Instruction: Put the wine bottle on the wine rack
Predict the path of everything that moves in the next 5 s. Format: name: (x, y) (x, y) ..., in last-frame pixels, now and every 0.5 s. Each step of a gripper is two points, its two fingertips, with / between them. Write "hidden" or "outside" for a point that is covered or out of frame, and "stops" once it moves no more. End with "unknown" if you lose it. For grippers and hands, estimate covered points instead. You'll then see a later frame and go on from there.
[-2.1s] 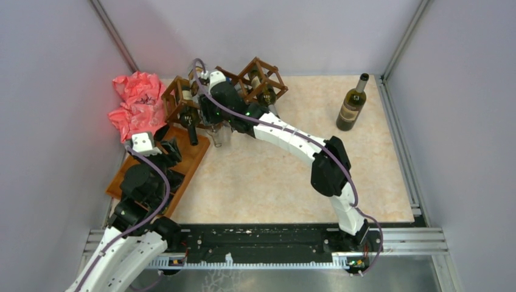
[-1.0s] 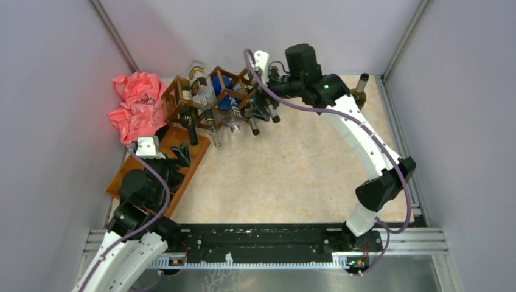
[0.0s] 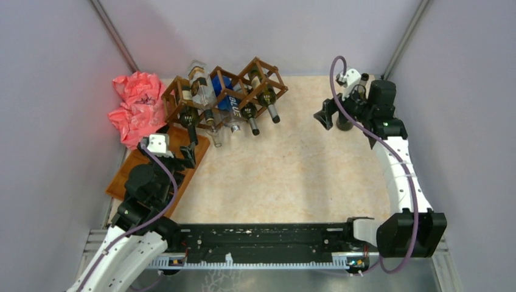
green wine bottle with tan label: (352, 106) (352, 106) (352, 106) (352, 106) (352, 106) (340, 113) (320, 135) (304, 158) (302, 161) stops
robot's left gripper: (166, 140)/(193, 142) (166, 140)/(192, 142) (166, 140)/(192, 142) (166, 140)/(192, 142) (166, 140)/(192, 143) (166, 140)/(193, 143) (189, 140)/(211, 149) (229, 157)/(240, 171) (267, 179)/(279, 200) (273, 168)/(290, 185) (275, 166)/(292, 181)
robot's right gripper: (315, 115)/(334, 100) (344, 93)/(368, 85) (348, 89)/(371, 85) (347, 85)/(369, 80) (353, 86)/(362, 84) (352, 89)/(358, 88) (331, 110)/(335, 111) (319, 130)/(321, 132) (317, 134)/(319, 135) (314, 135)/(315, 137) (313, 134)/(314, 136)

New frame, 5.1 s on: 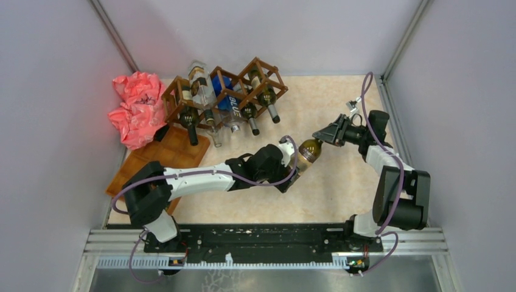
green wine bottle with tan label: (300, 161) (301, 161) (296, 167) (286, 179) (283, 182) (282, 185) (281, 185) (280, 183) (280, 180) stops
robot's left gripper: (276, 166)/(292, 181) (282, 169)/(297, 184) (278, 173)/(290, 187) (265, 184)/(272, 201) (261, 183)/(266, 201) (259, 182)/(263, 201) (260, 182)/(263, 201) (258, 181)/(261, 200) (258, 178)/(263, 199) (256, 163)/(266, 186) (238, 140)/(254, 160)
robot's right gripper: (313, 135)/(314, 136) (312, 135)/(313, 136) (308, 139)/(312, 143) (308, 146)/(316, 144) (314, 164)/(320, 145) (311, 190)/(307, 169) (302, 189)/(300, 176) (302, 187)/(301, 181) (302, 187)/(302, 181) stops

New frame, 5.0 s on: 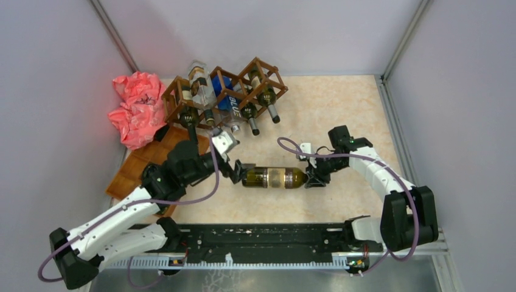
green wine bottle with tan label: (278, 177) (278, 168) (273, 141) (265, 119) (257, 100) (250, 83) (246, 79) (241, 71) (242, 73) stops
robot's left gripper: (240, 143)/(255, 164) (230, 127)/(247, 146) (215, 127)/(230, 149) (208, 136)/(224, 157) (205, 143)/(222, 160) (202, 147)/(220, 162) (197, 149)/(218, 161) (191, 148)/(213, 159) stops
robot's right gripper: (305, 185)/(305, 180) (307, 179)/(307, 172) (303, 156)/(303, 150) (288, 134)/(290, 128) (278, 118)/(280, 113) (273, 110)/(275, 106) (267, 105)/(271, 102) (258, 97)/(262, 94) (251, 98)/(257, 97) (243, 98)/(252, 98) (240, 97)/(260, 95)

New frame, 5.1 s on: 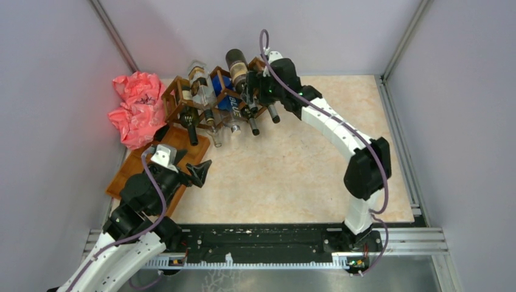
robot's left gripper: (188, 150)/(211, 160) (190, 148)/(212, 158) (199, 111)/(223, 121) (190, 80)/(216, 92) (176, 84)/(201, 97) (177, 89)/(202, 102) (182, 94)/(207, 106) (183, 95)/(209, 107) stops
robot's right gripper: (241, 97)/(261, 94) (297, 104)/(314, 91) (334, 101)/(357, 94) (355, 60)/(389, 46) (360, 49)/(395, 40) (357, 57)/(389, 50) (355, 62)/(386, 56) (354, 64)/(385, 58) stops

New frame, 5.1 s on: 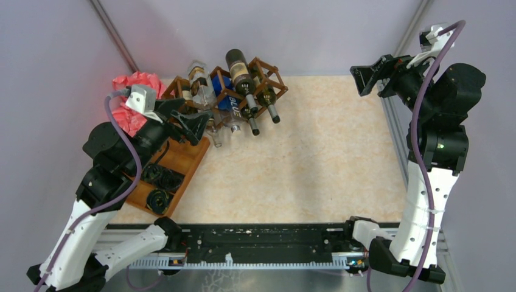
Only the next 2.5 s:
robot's left gripper: (185, 99)/(211, 110) (186, 99)/(211, 111) (190, 100)/(214, 111) (200, 95)/(223, 108) (194, 88)/(217, 102) (190, 91)/(213, 106)
robot's right gripper: (353, 66)/(384, 60) (353, 66)/(384, 60) (353, 67)/(383, 61) (355, 64)/(387, 58) (359, 59)/(391, 53) (362, 58)/(396, 53)

